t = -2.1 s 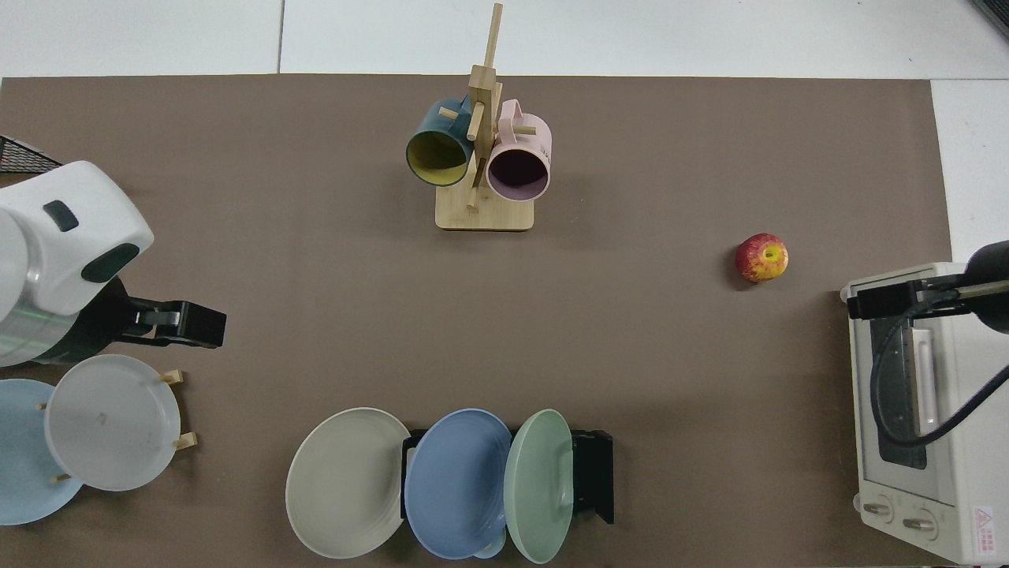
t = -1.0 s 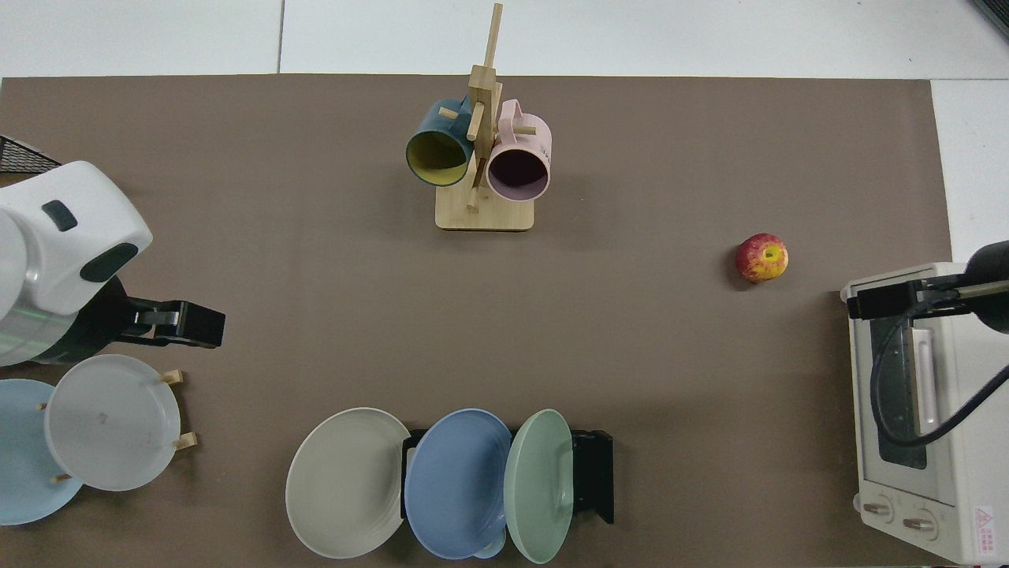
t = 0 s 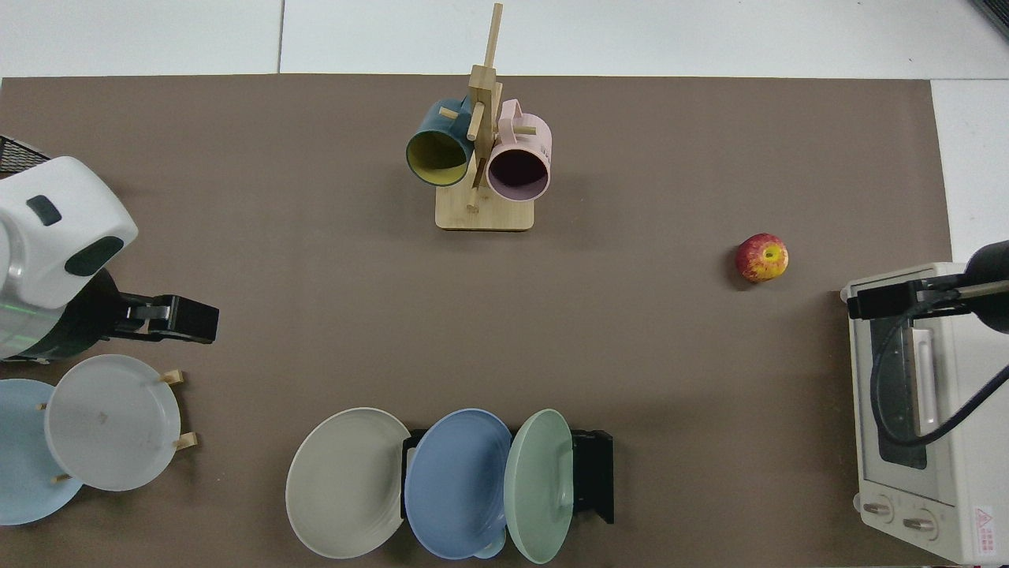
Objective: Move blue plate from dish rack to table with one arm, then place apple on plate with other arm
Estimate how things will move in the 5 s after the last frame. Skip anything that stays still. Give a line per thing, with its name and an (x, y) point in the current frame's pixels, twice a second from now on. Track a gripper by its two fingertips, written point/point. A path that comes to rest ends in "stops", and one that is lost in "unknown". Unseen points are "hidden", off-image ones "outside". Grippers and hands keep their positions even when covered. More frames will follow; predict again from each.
blue plate: (460, 483) (460, 483) (460, 483) (460, 483) (461, 483) (464, 483) (465, 485) (449, 458) (416, 382) (421, 322) (456, 315)
red-yellow apple: (761, 257) (761, 257) (761, 257) (761, 257) (761, 257) (761, 257) (761, 257) (761, 257) (761, 257) (769, 238) (775, 218)
robot's left gripper: (205, 333)/(110, 331) (228, 340)/(135, 334) (385, 399)/(310, 382) (433, 465)/(370, 446) (460, 492)/(400, 471) (441, 487)/(417, 479) (432, 485)/(423, 482) (401, 444)/(392, 441) (341, 356)/(332, 356) (384, 315)/(377, 317) (415, 318)/(409, 319)
robot's right gripper: (935, 303)/(857, 310) (956, 302)/(875, 308) (959, 281)/(875, 290) (859, 244)/(790, 253) (803, 239)/(744, 247) (797, 249)/(742, 255) (789, 258)/(736, 264) (786, 256)/(733, 262) (782, 256)/(735, 262) (782, 241)/(742, 247) (803, 209)/(757, 219)

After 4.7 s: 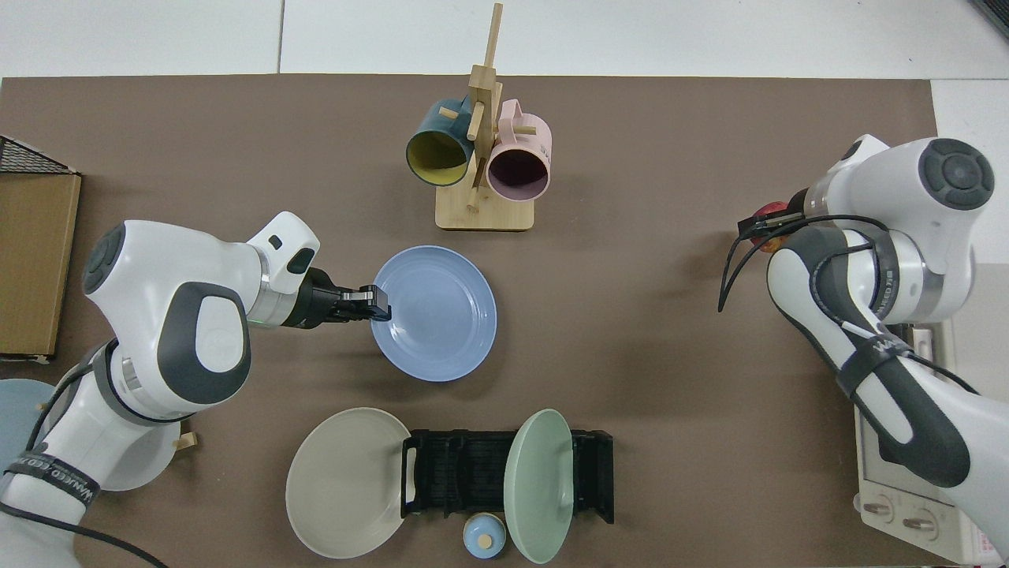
blue plate: (434, 312) (467, 317) (478, 318) stops
red-yellow apple: (772, 227) (776, 214) (683, 237) (608, 274) hidden hidden hidden hidden (476, 330) stops
robot's left gripper: (391, 313)/(385, 315) (425, 316)/(413, 317) (442, 315)/(396, 322) (333, 305)/(259, 295) (249, 296)/(161, 283) (214, 305)/(120, 290) (204, 304)/(109, 290) (185, 306)/(88, 294) (176, 303)/(77, 297) stops
robot's right gripper: (791, 225)/(749, 232) (796, 209)/(749, 220) (693, 238)/(645, 246) (583, 300)/(535, 310) (516, 333)/(472, 346) (502, 331)/(461, 344) (498, 326)/(458, 339) (503, 321)/(453, 336) (612, 263)/(547, 272) (767, 250)/(699, 264) (943, 263)/(868, 281)

